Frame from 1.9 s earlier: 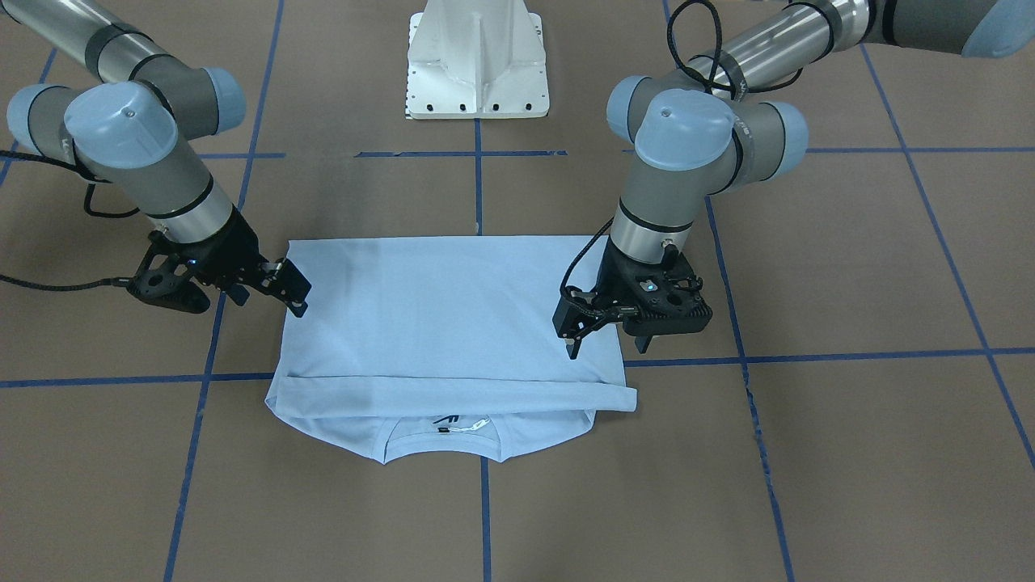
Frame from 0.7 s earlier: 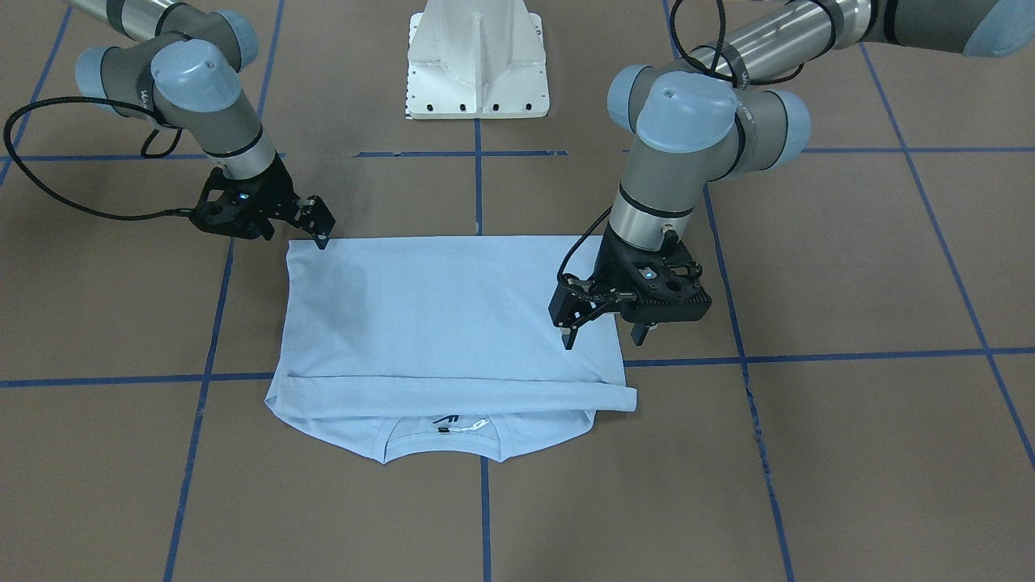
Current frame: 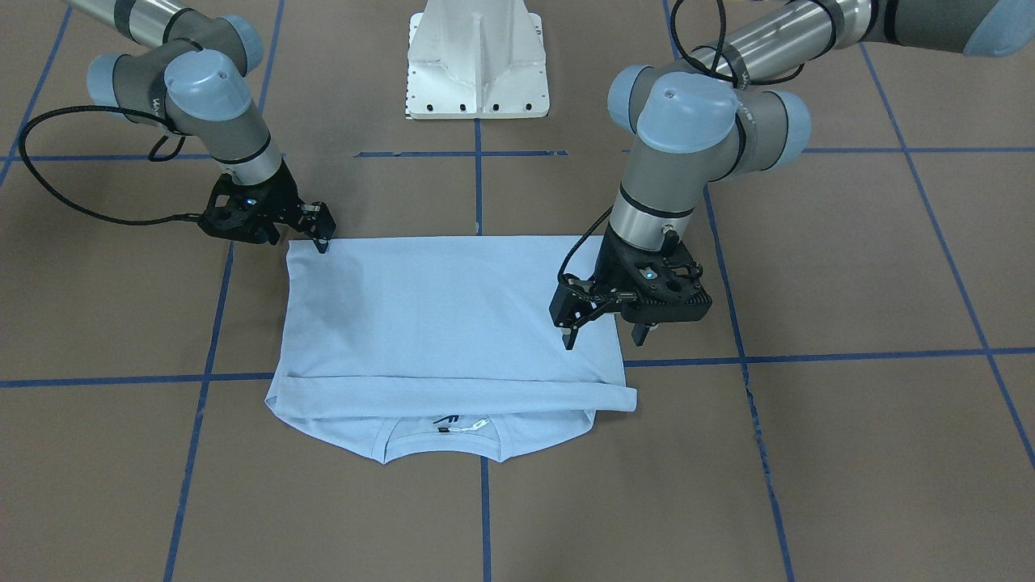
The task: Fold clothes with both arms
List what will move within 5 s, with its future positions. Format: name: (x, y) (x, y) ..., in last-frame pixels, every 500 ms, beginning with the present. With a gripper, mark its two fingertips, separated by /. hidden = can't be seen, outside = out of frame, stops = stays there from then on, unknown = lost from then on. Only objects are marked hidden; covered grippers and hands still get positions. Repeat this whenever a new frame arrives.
light blue T-shirt: (448, 341) (442, 334) (436, 326) (427, 314) (404, 270) (381, 227) (370, 207) stops
robot's left gripper: (633, 343)/(570, 345) (635, 343)/(572, 345) (637, 341)/(573, 344) (635, 338)/(572, 339) (642, 334)/(578, 335) (642, 328)/(578, 329) (628, 313)/(565, 311) (588, 257)/(532, 258) (574, 221)/(525, 232) (553, 184)/(509, 201) (556, 190)/(513, 208)
robot's right gripper: (324, 250)/(277, 242) (312, 253)/(291, 249) (300, 250)/(299, 250) (291, 198)/(290, 198) (290, 123)/(289, 123) (298, 72)/(298, 72) (314, 82)/(285, 80) (317, 143)/(267, 140) (297, 190)/(243, 192) (296, 198)/(242, 200) (288, 201)/(234, 203)

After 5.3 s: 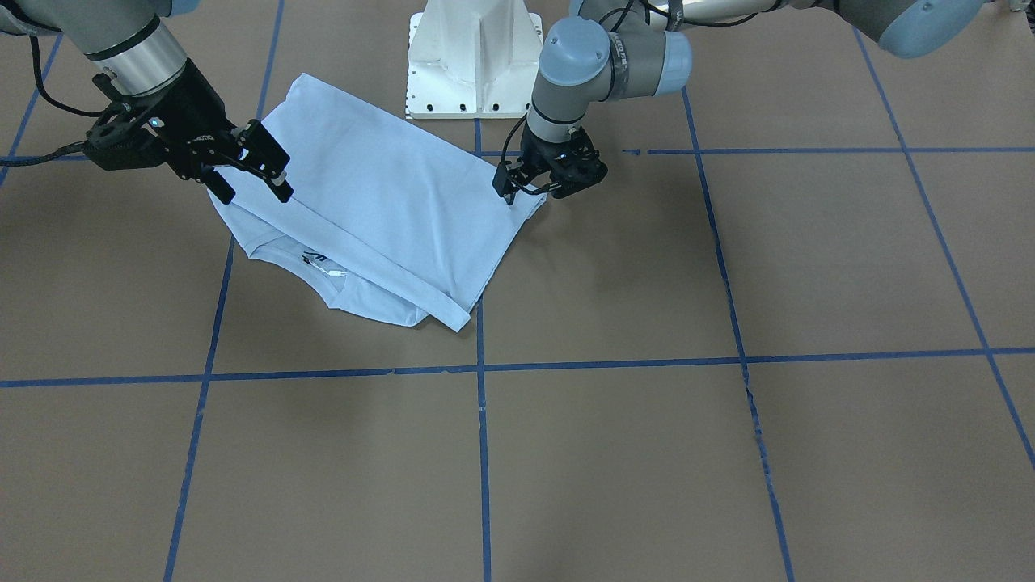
light blue T-shirt: (370, 207) (370, 207) (377, 212) (385, 219) (408, 241) (442, 276) (467, 310) (489, 343) (500, 359) stops
robot's left gripper: (552, 184)/(509, 202) (544, 187)/(512, 200) (535, 195)/(522, 200) (532, 205)/(531, 205) (570, 265)/(570, 265) (590, 334)/(589, 334) (601, 415)/(601, 416) (621, 475)/(620, 475) (642, 485)/(605, 495) (657, 456)/(596, 468) (655, 396)/(597, 403)
robot's right gripper: (288, 200)/(234, 202) (287, 200)/(233, 202) (286, 200)/(232, 201) (285, 200)/(232, 202) (284, 200)/(231, 201) (284, 201)/(231, 202) (283, 201)/(229, 202) (281, 200)/(227, 201) (279, 212)/(225, 212) (289, 224)/(234, 223) (345, 232)/(283, 234)

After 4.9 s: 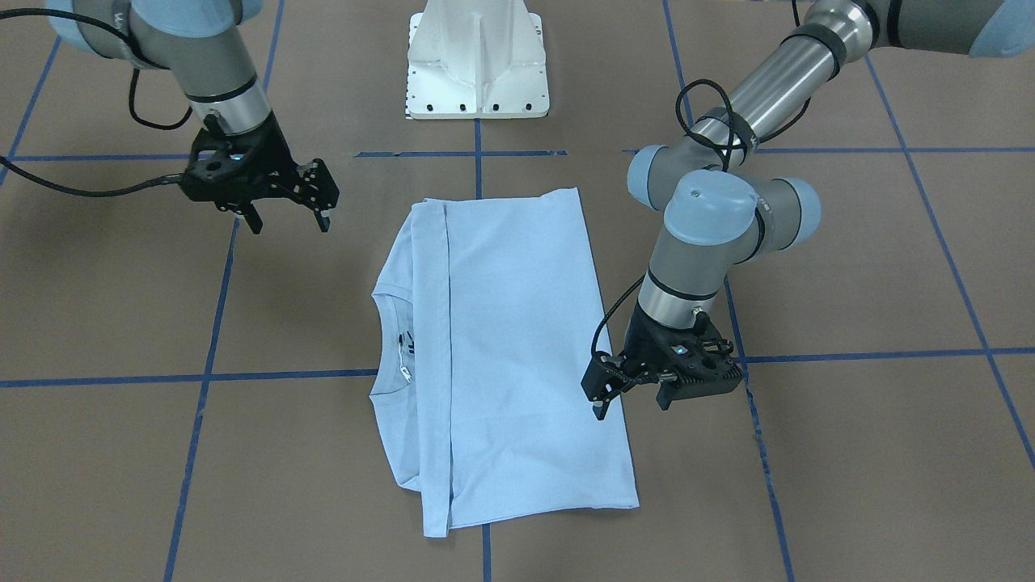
robot's left gripper: (659, 410)/(600, 418) (652, 350)/(593, 355) (676, 312)/(619, 316) stops
robot's right gripper: (323, 230)/(261, 231) (396, 230)/(336, 234) (436, 207)/(381, 219) (457, 204)/(410, 219) (458, 209)/(422, 226) (457, 209)/(433, 223) (452, 208)/(435, 219) (443, 216)/(435, 221) (435, 223)/(434, 224) (412, 239)/(411, 240) (356, 222)/(355, 222)

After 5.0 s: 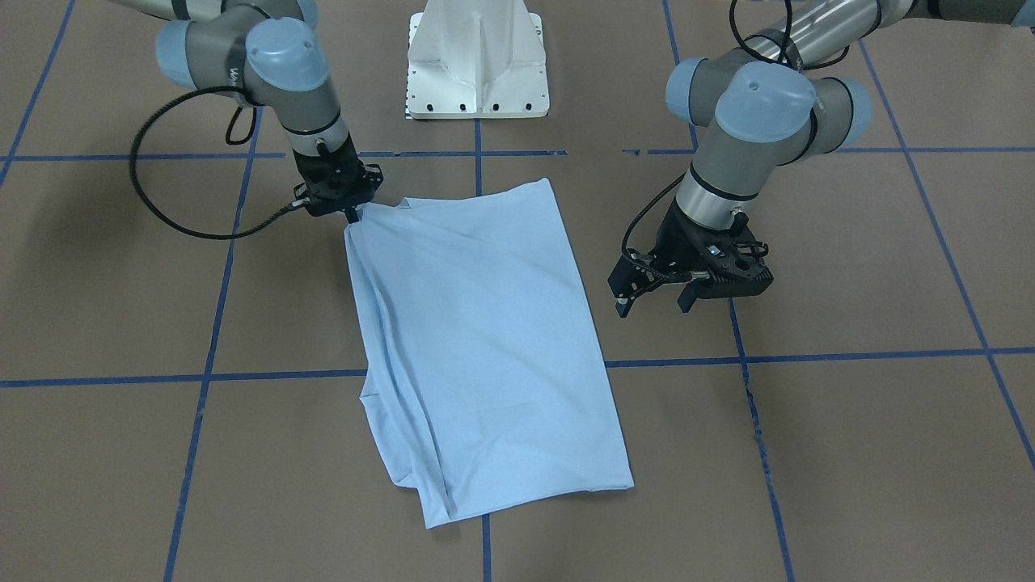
light blue T-shirt: (485, 349) (471, 339) (458, 328) stops
robot's left gripper: (680, 310)/(622, 314) (680, 312)/(624, 316) (675, 308)/(618, 312) (607, 254)/(557, 262) (557, 215)/(516, 232) (541, 198)/(504, 219) (536, 177)/(501, 201) (533, 165)/(500, 189) (535, 167)/(504, 191) (531, 157)/(500, 180) (530, 157)/(502, 178)
robot's right gripper: (354, 219)/(353, 220) (332, 188)/(321, 189) (348, 209)/(294, 216) (340, 231)/(278, 238) (341, 232)/(279, 237) (345, 231)/(284, 236) (355, 222)/(294, 229) stops

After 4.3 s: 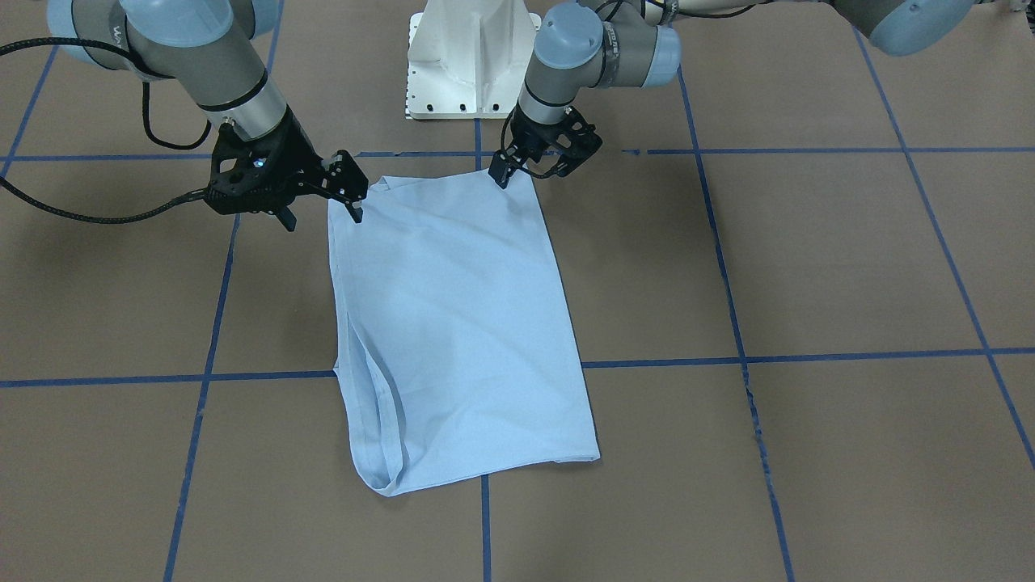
robot's left gripper: (532, 162)/(501, 185) (530, 155)/(500, 177) (531, 160)/(503, 180) (522, 164)/(508, 174) (518, 162)/(512, 167) (520, 161)/(511, 168) (522, 161)/(511, 169) (520, 162)/(512, 168) (520, 162)/(519, 163) (528, 151)/(527, 151) (528, 149)/(528, 150)
robot's right gripper: (358, 220)/(297, 228) (358, 220)/(297, 228) (355, 222)/(294, 230) (354, 222)/(293, 230) (354, 222)/(292, 230) (354, 222)/(292, 230) (353, 223)/(292, 230) (353, 223)/(292, 230) (354, 222)/(293, 230) (375, 212)/(318, 211) (395, 200)/(345, 189)

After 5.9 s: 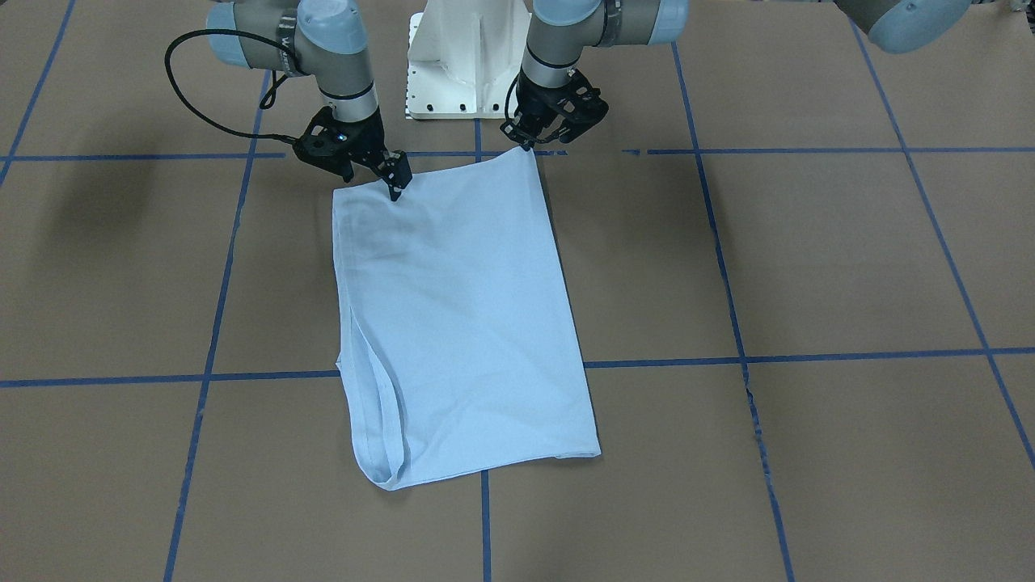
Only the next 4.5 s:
light blue T-shirt: (461, 322) (461, 321) (461, 320) (461, 320) (462, 319) (462, 319) (463, 318) (463, 318) (467, 301) (472, 273)
robot's left gripper: (526, 148)/(525, 148) (525, 147)/(524, 148) (526, 148)/(525, 149) (526, 148)/(525, 148) (526, 148)/(526, 148) (526, 147)/(525, 148) (525, 147)/(524, 148) (524, 147)/(523, 147) (528, 139)/(527, 139) (525, 95)/(524, 95)
robot's right gripper: (394, 199)/(351, 182) (385, 201)/(342, 184) (388, 198)/(348, 182) (388, 199)/(351, 184) (392, 196)/(360, 184) (387, 196)/(366, 188) (391, 195)/(380, 190) (389, 193)/(387, 192) (396, 182)/(394, 182) (411, 141)/(409, 140)

